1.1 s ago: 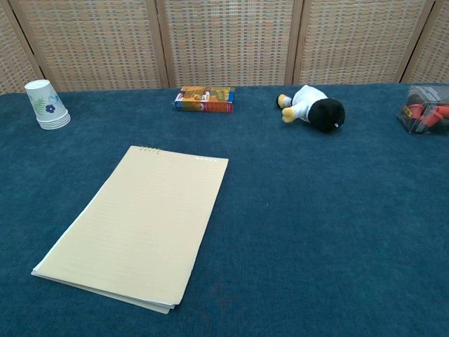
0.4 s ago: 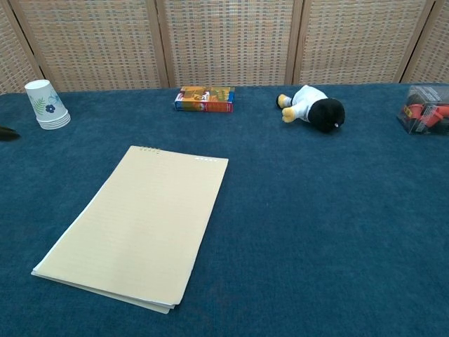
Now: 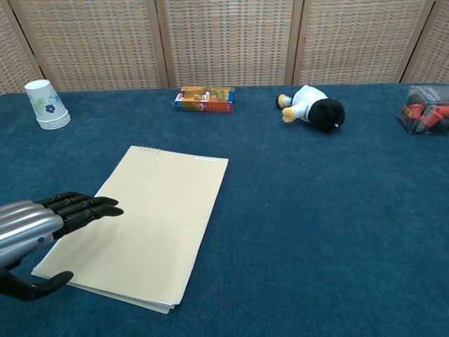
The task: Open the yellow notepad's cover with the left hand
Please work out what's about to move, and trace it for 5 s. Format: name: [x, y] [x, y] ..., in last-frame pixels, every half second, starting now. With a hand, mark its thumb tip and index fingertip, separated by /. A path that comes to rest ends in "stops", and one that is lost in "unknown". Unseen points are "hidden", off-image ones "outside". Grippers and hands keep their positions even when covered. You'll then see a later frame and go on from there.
yellow spiral notepad: [140, 223] [140, 223] [140, 223] [142, 221] [149, 213] [159, 202] [166, 192] [163, 190] [137, 216] [95, 270] [88, 271]
left robot hand: [72, 274]/[123, 212] [73, 288]/[125, 225] [74, 290]/[123, 227] [77, 278]/[124, 221] [85, 253]/[129, 204] [101, 223]/[140, 174] [117, 200]/[151, 156] [117, 183]/[130, 178] [81, 193]/[96, 185] [0, 260]/[23, 242] [0, 235]/[15, 200]

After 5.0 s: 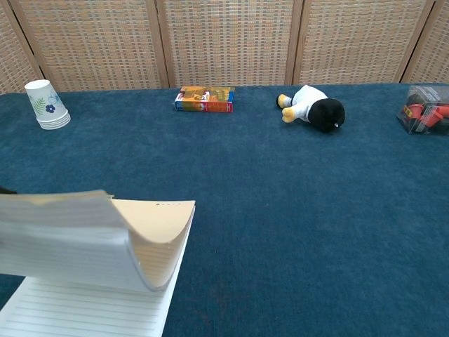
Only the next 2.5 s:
yellow spiral notepad: [88, 271] [95, 194] [105, 191] [116, 202] [125, 215] [125, 216]
left robot hand: [0, 235]/[15, 200] [48, 98]/[46, 70] [78, 66]/[76, 42] [102, 72]/[105, 38] [103, 78]/[113, 24] [82, 65]/[91, 2]

